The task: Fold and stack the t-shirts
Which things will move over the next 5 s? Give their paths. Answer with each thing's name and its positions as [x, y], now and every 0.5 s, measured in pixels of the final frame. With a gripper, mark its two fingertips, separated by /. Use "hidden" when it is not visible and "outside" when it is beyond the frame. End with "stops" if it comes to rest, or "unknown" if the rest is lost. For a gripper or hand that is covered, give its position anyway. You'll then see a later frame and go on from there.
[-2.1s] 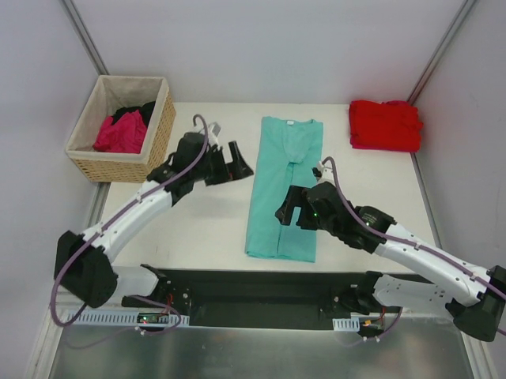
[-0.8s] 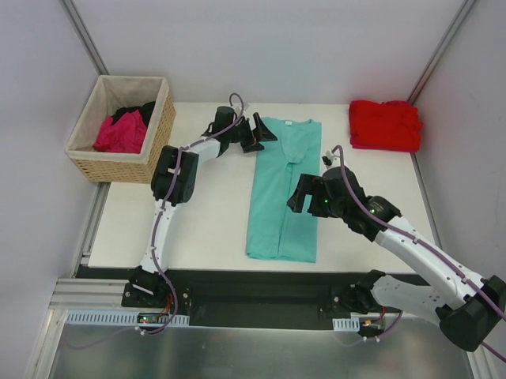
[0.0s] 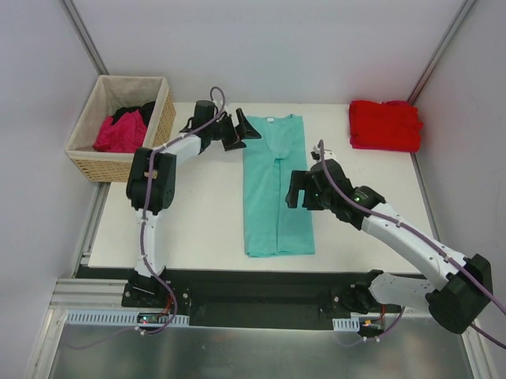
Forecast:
robot's left gripper: [247, 144]/[261, 135] [222, 220]/[243, 216] [218, 249]/[236, 241] [240, 254]/[254, 247] [248, 254]/[259, 247] [247, 255]/[252, 252] [251, 250]/[257, 247] [252, 250]/[254, 249] stops
robot's right gripper: [287, 198]/[314, 199] [305, 219]/[332, 220] [323, 231]/[351, 233] [324, 234]/[352, 237] [325, 236]/[353, 241] [325, 237]/[353, 241] [326, 237]/[353, 241] [325, 237]/[353, 241] [308, 248]/[333, 253] [304, 246]/[319, 252] [305, 251]/[312, 255]

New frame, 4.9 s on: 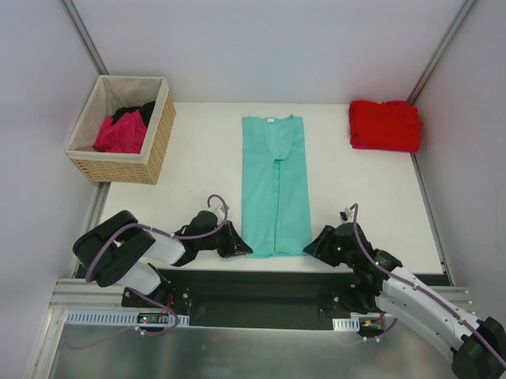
teal t-shirt: [275, 188] [275, 188] [275, 184] [275, 181] [274, 177] [272, 166] [272, 162] [272, 160] [272, 159] [271, 156] [270, 149]
robot's left gripper: [251, 250]/[251, 250] [251, 250]/[252, 250] [251, 250]/[252, 250] [249, 249]/[250, 248] [258, 229]/[259, 229] [250, 205]/[251, 205] [258, 178]/[259, 178] [253, 178]/[254, 177] [251, 164]/[252, 164] [250, 164]/[250, 164] [244, 152]/[246, 151]
robot's right gripper: [305, 250]/[313, 254] [308, 254]/[311, 256] [310, 255]/[310, 255] [311, 245]/[311, 245] [305, 224]/[305, 224] [305, 205]/[305, 205] [306, 194]/[306, 194] [304, 177]/[304, 177] [305, 172]/[305, 172] [301, 166]/[301, 166] [299, 156]/[299, 156]

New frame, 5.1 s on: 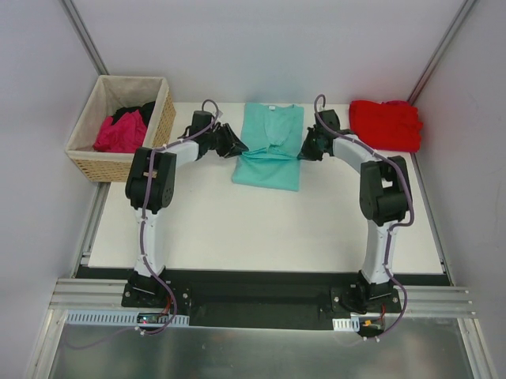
robot's left gripper: [244, 151]/[248, 148] [241, 148]/[255, 137] [240, 158]/[254, 146] [242, 179]/[255, 167] [244, 174]/[256, 162] [244, 174]/[256, 162] [243, 169]/[255, 157] [244, 182]/[257, 169] [246, 180]/[258, 169] [252, 158]/[264, 147] [251, 170]/[263, 158]
robot's right gripper: [300, 157]/[300, 157] [289, 142]/[309, 150] [277, 153]/[299, 159] [281, 174]/[303, 180] [276, 169]/[297, 176] [270, 168]/[289, 176] stops

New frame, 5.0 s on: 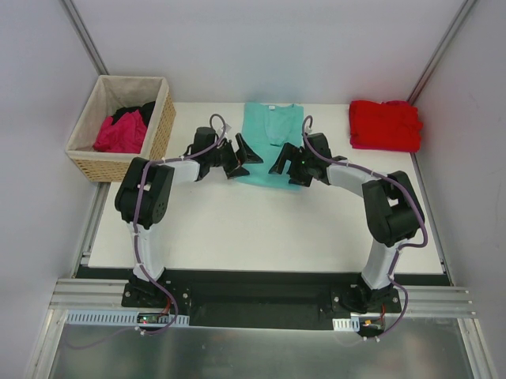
teal t-shirt: [270, 147] [270, 147] [269, 150] [269, 157] [269, 158] [271, 159] [267, 162] [261, 172] [262, 184] [269, 193] [270, 195]
robot's left gripper: [250, 171]/[263, 160] [247, 182]/[260, 170] [243, 188]/[256, 177] [245, 203]/[258, 194] [243, 174]/[259, 167] [237, 187]/[254, 178] [236, 192]/[251, 184] [239, 213]/[255, 206] [238, 228]/[254, 223] [231, 233]/[249, 227] [228, 230]/[246, 226]
robot's right gripper: [270, 172]/[289, 180] [270, 175]/[289, 184] [269, 177]/[288, 185] [265, 190]/[284, 196] [265, 192]/[285, 198] [266, 193]/[286, 199] [267, 195]/[287, 201] [265, 205]/[286, 209] [266, 225]/[287, 227] [274, 236]/[298, 236] [290, 226]/[316, 224]

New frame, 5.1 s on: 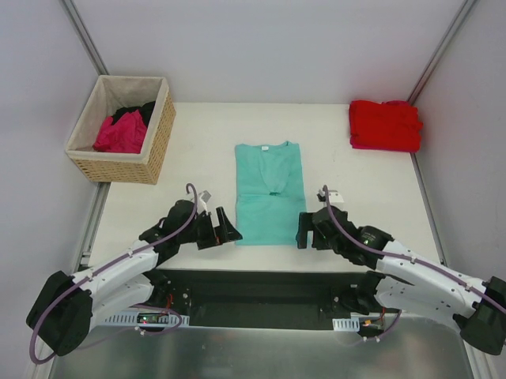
robot's left gripper: [223, 241]/[241, 236] [227, 240]/[244, 234] [233, 238]/[247, 232] [230, 243]/[243, 237] [238, 243]/[249, 235] [242, 242]/[249, 236] [241, 243]/[245, 240] [240, 245]/[244, 242] [242, 244]/[246, 241] [244, 243]/[244, 243] [240, 244]/[240, 243]
robot's right gripper: [297, 237]/[324, 235] [306, 247]/[325, 248] [302, 237]/[319, 239] [296, 228]/[311, 233] [297, 238]/[311, 244] [298, 239]/[312, 245] [299, 240]/[313, 247] [300, 242]/[315, 249] [301, 243]/[315, 249] [302, 244]/[316, 250] [300, 239]/[316, 245]

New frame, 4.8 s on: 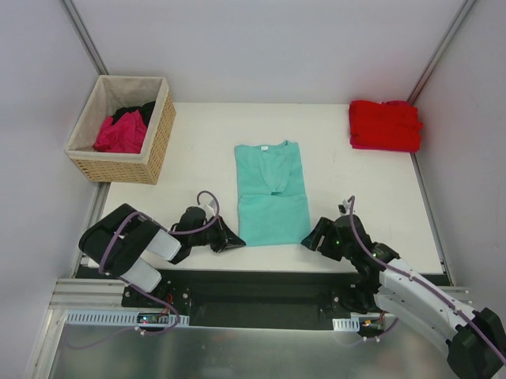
teal t-shirt: [271, 195] [268, 197] [268, 197] [267, 197] [268, 197] [269, 198] [269, 198] [267, 193] [268, 179] [270, 171] [270, 169]
robot's left gripper: [243, 243]/[243, 243] [235, 243]/[236, 243] [235, 243]/[235, 242] [234, 243]/[234, 242] [233, 242]/[233, 241] [233, 241]/[233, 241] [231, 240]/[231, 240] [230, 229]/[230, 229] [237, 201]/[237, 200] [239, 180]/[239, 179] [240, 164]/[241, 164]
robot's right gripper: [303, 243]/[318, 249] [295, 233]/[309, 238] [297, 236]/[309, 241] [294, 239]/[303, 242] [297, 242]/[301, 244] [301, 247]/[302, 247] [300, 246]/[300, 246] [300, 235]/[300, 235] [301, 209]/[301, 209] [305, 187]/[305, 187] [304, 170]/[304, 170]

